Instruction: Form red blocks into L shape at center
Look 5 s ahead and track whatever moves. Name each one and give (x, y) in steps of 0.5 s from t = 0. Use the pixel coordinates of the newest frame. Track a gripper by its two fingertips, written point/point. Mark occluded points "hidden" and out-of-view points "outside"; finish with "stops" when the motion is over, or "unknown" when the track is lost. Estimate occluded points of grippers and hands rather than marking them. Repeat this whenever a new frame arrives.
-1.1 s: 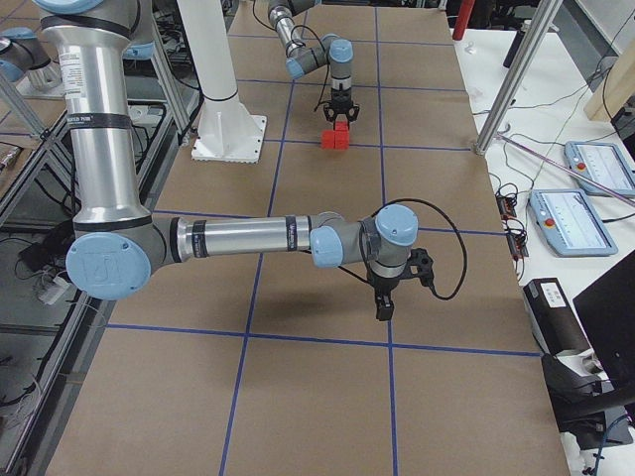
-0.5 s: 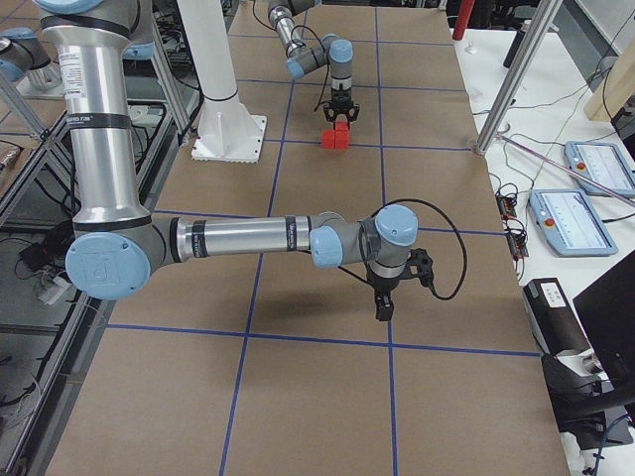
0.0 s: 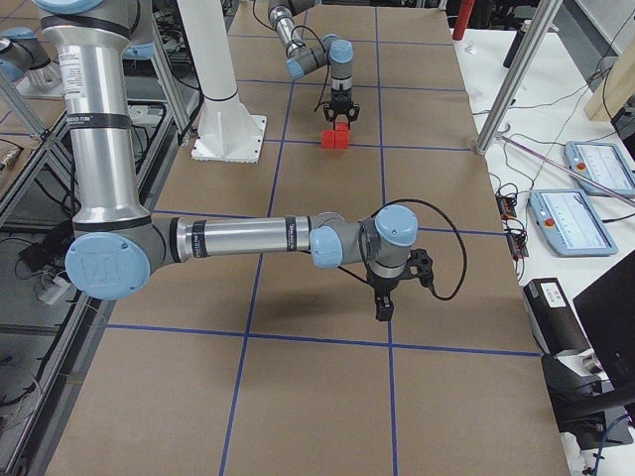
robot's left gripper: (348, 131)/(335, 131) (350, 129)/(331, 130) (350, 119)/(329, 118) (369, 74)/(350, 75) (372, 19)/(361, 25) outside outside stops
robot's right gripper: (374, 286)/(380, 317) (374, 286)/(380, 317) (374, 289)/(380, 321) (369, 306)/(375, 341) (361, 317)/(365, 353) (352, 326)/(355, 363) (348, 329)/(350, 366) (345, 329)/(348, 366) stops

